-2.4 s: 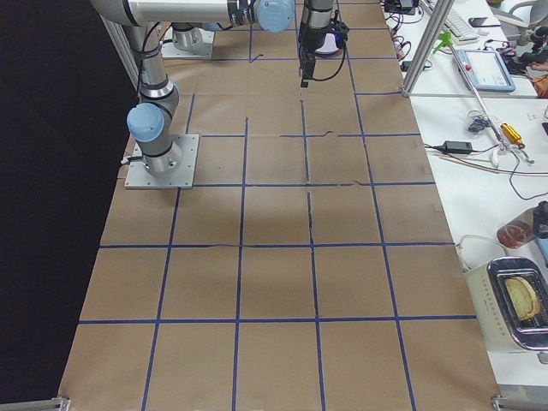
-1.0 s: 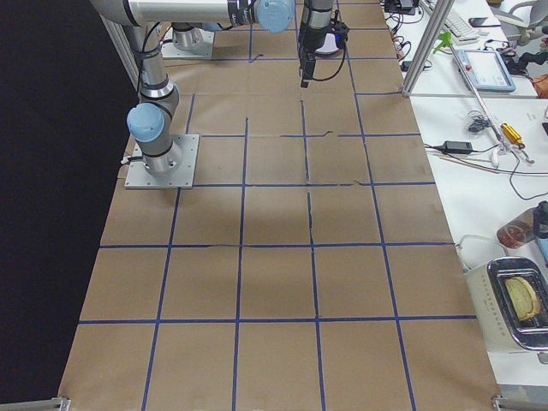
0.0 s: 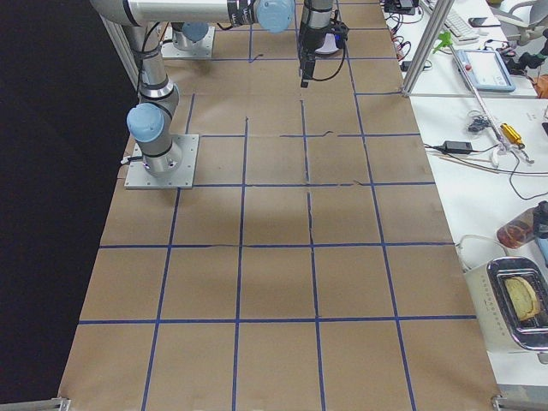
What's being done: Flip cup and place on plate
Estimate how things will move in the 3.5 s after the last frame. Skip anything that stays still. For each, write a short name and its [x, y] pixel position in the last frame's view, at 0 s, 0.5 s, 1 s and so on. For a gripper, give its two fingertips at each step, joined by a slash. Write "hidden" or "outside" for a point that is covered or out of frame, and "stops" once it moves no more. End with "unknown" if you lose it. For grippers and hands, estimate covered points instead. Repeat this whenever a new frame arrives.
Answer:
right gripper: outside outside [321, 24]/[333, 24] [321, 29]/[334, 29] [320, 34]/[334, 34] [319, 39]/[335, 39] outside outside

